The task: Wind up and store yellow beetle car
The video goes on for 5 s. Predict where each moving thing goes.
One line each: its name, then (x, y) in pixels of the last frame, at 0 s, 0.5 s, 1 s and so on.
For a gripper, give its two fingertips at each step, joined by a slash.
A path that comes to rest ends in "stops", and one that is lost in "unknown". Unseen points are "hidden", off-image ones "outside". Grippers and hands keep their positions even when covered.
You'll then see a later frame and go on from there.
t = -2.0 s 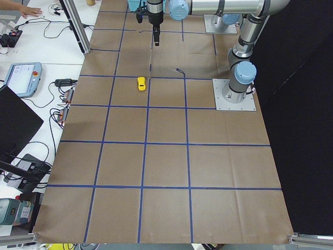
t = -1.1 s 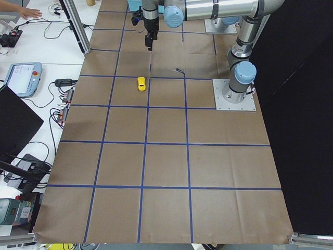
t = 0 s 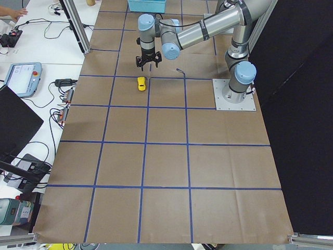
robot's left gripper: (143, 73)/(156, 71) (143, 75)/(156, 75) (138, 77)/(151, 77) (135, 79)/(148, 80) (137, 83)/(149, 83) (139, 84)/(148, 84) (140, 84)/(147, 84) stops

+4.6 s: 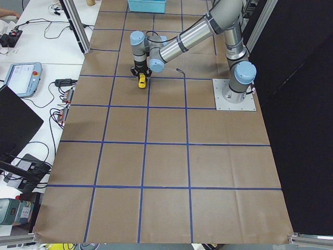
yellow beetle toy car: (142, 81) (143, 83) (143, 85) (143, 87) (143, 89) (143, 93) (143, 97) (144, 88) (146, 76) (150, 54) (152, 33)
robot's left gripper: (140, 81)/(146, 81) (141, 82)/(147, 83) (141, 85)/(148, 85) (141, 87)/(147, 88) (141, 90)/(147, 90) (140, 93)/(147, 93) (140, 97)/(147, 98) (140, 99)/(147, 99) (135, 94)/(145, 95) (136, 85)/(147, 85) (141, 67)/(152, 66)

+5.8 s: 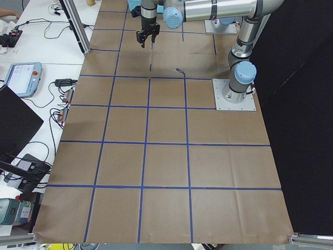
robot's left gripper: (143, 48)/(153, 44) (143, 44)/(149, 37) (149, 47)/(151, 38) (152, 47)/(152, 39) (152, 46)/(152, 38) (152, 46)/(152, 38) (153, 46)/(153, 38) (152, 47)/(153, 39) stops
robot's right gripper: outside (161, 6)/(151, 3) (158, 15)/(148, 14) (156, 19)/(146, 19) (156, 21)/(147, 22) (154, 22)/(149, 23) (151, 14)/(146, 13) (148, 5)/(146, 2) outside outside (150, 1)/outside

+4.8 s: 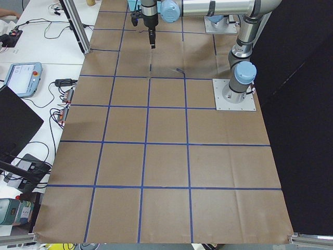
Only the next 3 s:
robot's right gripper: (149, 0)/outside (150, 2)/outside outside outside outside outside outside

